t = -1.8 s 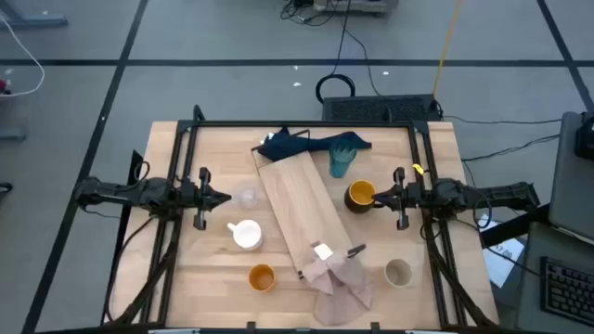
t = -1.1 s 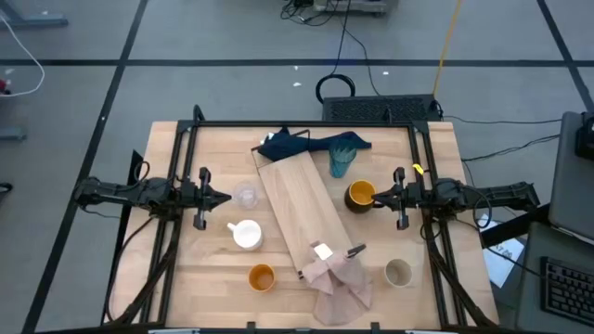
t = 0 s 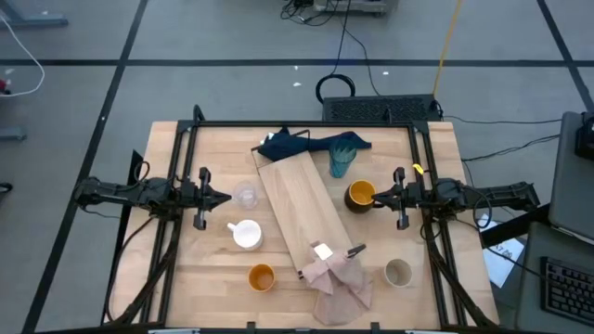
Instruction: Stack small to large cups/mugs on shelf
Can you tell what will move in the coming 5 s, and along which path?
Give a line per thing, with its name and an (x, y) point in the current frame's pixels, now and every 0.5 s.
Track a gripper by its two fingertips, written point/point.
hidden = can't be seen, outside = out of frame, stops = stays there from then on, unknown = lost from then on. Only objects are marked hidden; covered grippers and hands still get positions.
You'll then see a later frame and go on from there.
robot's left gripper: (232, 198)/(232, 199) (221, 186)/(221, 187) (207, 172)/(207, 173) (204, 169)/(203, 170) (204, 162)/(203, 162) (206, 155)/(205, 156) (217, 162)/(218, 163) (225, 165)/(226, 165) stops
robot's right gripper: (370, 199)/(370, 199) (373, 195)/(373, 195) (404, 177)/(404, 177) (416, 172)/(416, 172) (416, 166)/(416, 166) (411, 155)/(410, 153) (377, 172)/(376, 168) (365, 168)/(366, 159) (349, 153)/(352, 144) (353, 163)/(355, 156) (349, 173)/(350, 166)

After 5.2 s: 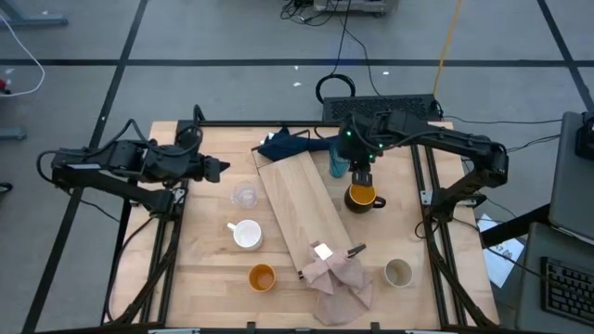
teal translucent tumbler: (342, 158) (342, 158) (342, 158) (341, 164) (341, 180) (341, 197) (337, 211) (331, 224) (329, 234) stops
robot's right gripper: (349, 170)/(350, 163) (350, 167)/(350, 160) (345, 169)/(345, 162) (345, 159)/(345, 159) (343, 156)/(343, 156) (348, 203)/(348, 203) (346, 229)/(346, 229) (339, 234)/(339, 234) (342, 243)/(342, 243) stops

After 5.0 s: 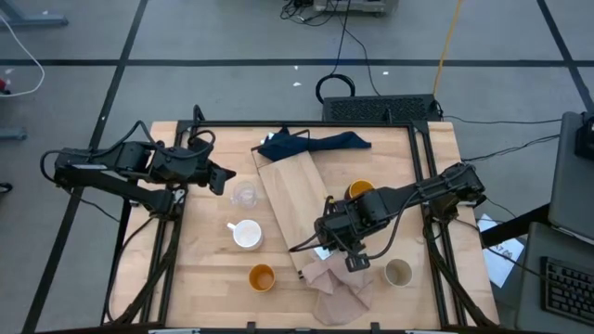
teal translucent tumbler: (330, 236) (330, 236) (330, 235) (329, 235) (326, 235) (326, 232) (325, 231) (318, 227) (303, 207) (300, 209) (298, 212)
robot's left gripper: (236, 173)/(236, 173) (236, 173)/(236, 173) (236, 175)/(236, 175) (236, 175)/(236, 175) (236, 175)/(236, 175) (237, 177)/(237, 177) (255, 196)/(257, 204) (268, 207)/(268, 218) (268, 204)/(269, 214) (274, 201)/(277, 218) (277, 220)/(279, 236)
robot's right gripper: (339, 244)/(339, 244) (338, 244)/(338, 244) (338, 243)/(338, 243) (337, 242)/(337, 242) (329, 244)/(329, 244) (336, 240)/(336, 240) (332, 239)/(332, 239) (326, 238)/(326, 238) (320, 207)/(320, 207) (322, 213)/(322, 213) (318, 214)/(318, 214)

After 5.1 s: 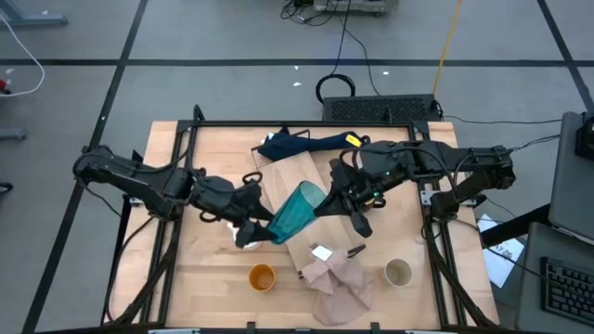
teal translucent tumbler: (297, 212) (297, 215) (296, 217) (296, 219) (295, 226) (289, 235) (288, 236) (286, 234) (286, 231) stops
robot's left gripper: (277, 220)/(279, 237) (278, 225)/(279, 241) (278, 228)/(279, 241) (280, 231)/(280, 243) (281, 242)/(277, 250) (279, 245)/(276, 253) (279, 245)/(276, 252) (280, 241)/(279, 248) (282, 240)/(280, 244) stops
robot's right gripper: (317, 214)/(317, 214) (315, 218)/(315, 218) (315, 218)/(315, 218) (315, 217)/(315, 217) (314, 211)/(314, 211) (304, 219)/(304, 219) (302, 215)/(302, 215) (300, 210)/(300, 210) (296, 199)/(296, 198) stops

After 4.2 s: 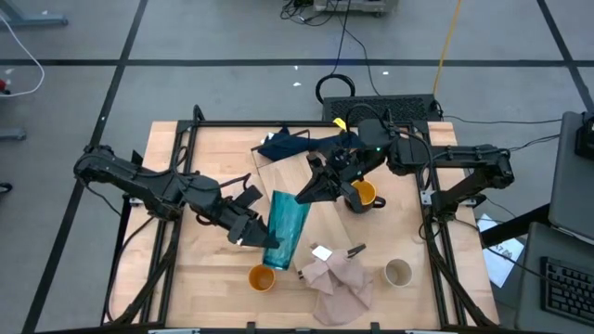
teal translucent tumbler: (285, 230) (286, 229) (286, 228) (287, 226) (287, 226) (288, 223) (288, 211) (286, 200) (289, 200) (299, 214) (301, 221)
robot's left gripper: (282, 240)/(280, 244) (282, 240)/(281, 244) (282, 239)/(281, 243) (282, 240)/(281, 243) (283, 239)/(281, 242) (283, 239)/(282, 242) (287, 220)/(288, 228) (282, 205)/(288, 218) (283, 205)/(294, 222) (288, 217)/(300, 235) (291, 224)/(305, 241)
robot's right gripper: (296, 198)/(296, 198) (298, 199)/(297, 199) (299, 200)/(297, 197) (300, 198)/(296, 194) (303, 195)/(297, 190) (306, 176)/(300, 171) (334, 144)/(328, 139) (354, 137)/(348, 131) (353, 139)/(348, 135) (355, 138)/(349, 134) (357, 138)/(353, 135)

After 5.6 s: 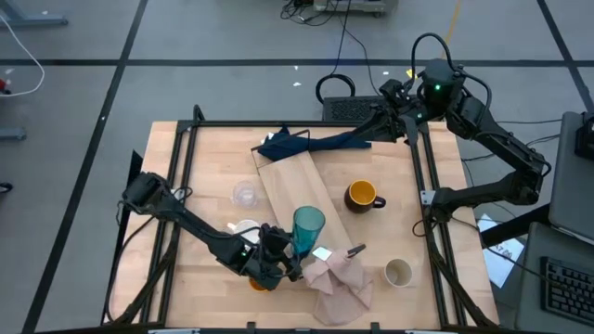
robot's left gripper: (296, 235)/(308, 250) (298, 238)/(311, 254) (298, 236)/(311, 254) (299, 235)/(311, 254) (299, 236)/(311, 256) (299, 237)/(312, 258) (299, 244)/(311, 266) (296, 247)/(307, 269) (291, 239)/(302, 263) (282, 227)/(289, 250) (261, 192)/(262, 210)
robot's right gripper: (357, 138)/(353, 135) (357, 137)/(353, 134) (357, 137)/(353, 134) (357, 137)/(353, 134) (357, 136)/(353, 134) (357, 136)/(353, 134) (357, 136)/(353, 134) (357, 136)/(353, 134) (357, 137)/(353, 133) (354, 156)/(351, 152) (354, 178)/(355, 174)

